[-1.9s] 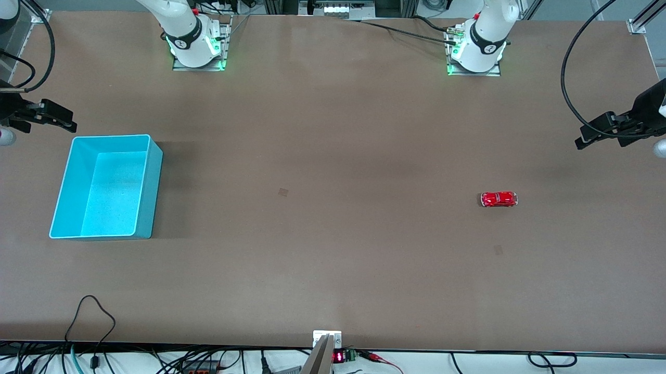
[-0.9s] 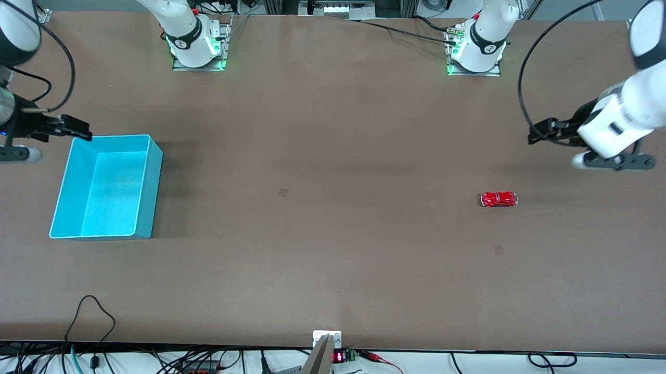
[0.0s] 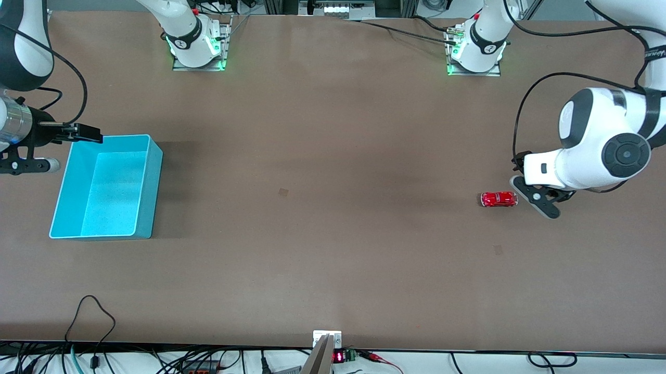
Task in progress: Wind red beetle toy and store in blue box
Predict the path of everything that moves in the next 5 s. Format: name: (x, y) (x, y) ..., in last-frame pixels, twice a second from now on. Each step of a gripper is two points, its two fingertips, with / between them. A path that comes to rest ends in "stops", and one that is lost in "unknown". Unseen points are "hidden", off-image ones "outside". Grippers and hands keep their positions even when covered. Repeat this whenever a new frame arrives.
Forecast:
red beetle toy car: (498, 199) (498, 199) (498, 199) (498, 199) (498, 199) (498, 199) (498, 199) (498, 199) (498, 199) (510, 198) (534, 195)
robot's left gripper: (517, 168)/(542, 190) (515, 173)/(522, 203) (514, 179)/(518, 206) (504, 183)/(508, 209) (504, 186)/(508, 209) (503, 186)/(507, 209) (500, 187)/(503, 208) (500, 192)/(502, 204) (500, 192)/(502, 204) (510, 192)/(512, 203) (535, 189)/(537, 200)

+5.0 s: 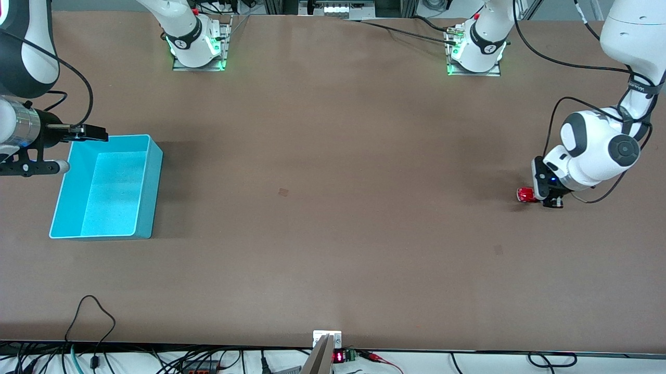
red beetle toy car: (535, 195) (519, 193) (504, 190) (402, 186) (309, 182) (246, 179) (213, 177) (205, 177) stops
robot's left gripper: (536, 188)/(538, 200) (552, 186)/(553, 198) (547, 173)/(544, 201) (535, 169)/(531, 199) (517, 178)/(530, 209) (533, 199)/(568, 218) (565, 185)/(604, 186) (582, 170)/(621, 168) (578, 161)/(617, 158) (575, 162)/(614, 160) (570, 158)/(609, 156)
robot's right gripper: (69, 138)/(105, 137) (69, 138)/(105, 137) (69, 138)/(105, 137) (69, 138)/(105, 137) (68, 138)/(104, 137) (68, 138)/(104, 137) (74, 138)/(109, 137) (93, 144)/(125, 137) (135, 164)/(157, 141) (169, 178)/(179, 152) (185, 185)/(190, 160)

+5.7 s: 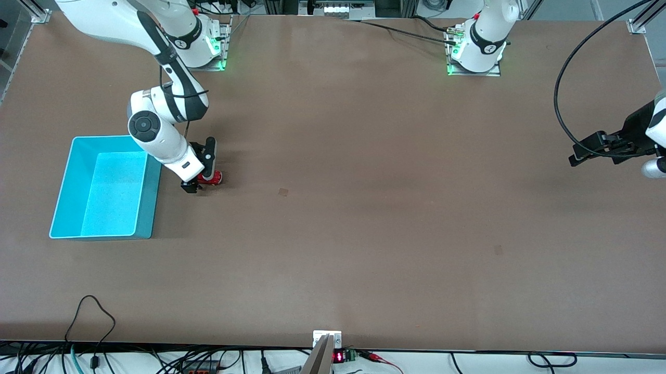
red beetle toy car: (205, 177) (205, 177) (202, 177) (165, 175) (113, 172) (101, 169) (109, 163) (119, 160) stops
robot's left gripper: (573, 162)/(611, 160) (572, 162)/(611, 160) (570, 162)/(609, 160) (566, 161)/(605, 160) (563, 150)/(602, 149) (560, 142)/(598, 142) (562, 142)/(600, 142) (563, 142)/(601, 142) stops
robot's right gripper: (198, 187)/(201, 162) (201, 184)/(203, 166) (201, 183)/(202, 172) (173, 176)/(179, 164) (93, 174)/(107, 166) (94, 167)/(108, 166) (102, 160)/(115, 161) (114, 157)/(126, 158) (110, 159)/(130, 160) (68, 166)/(101, 164) (39, 152)/(78, 147)

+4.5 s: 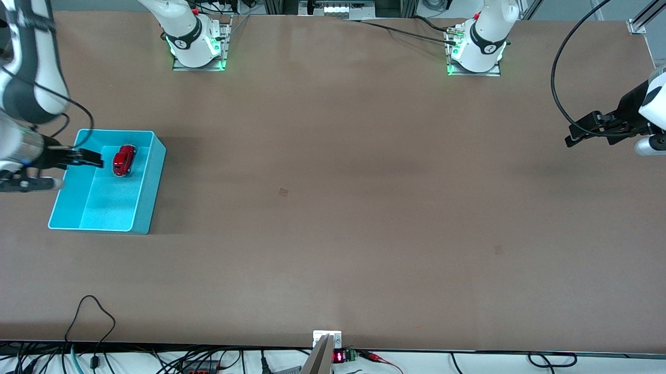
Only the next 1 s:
robot's right gripper: (67, 166)/(100, 164) (39, 151)/(78, 147) (21, 126)/(64, 121)

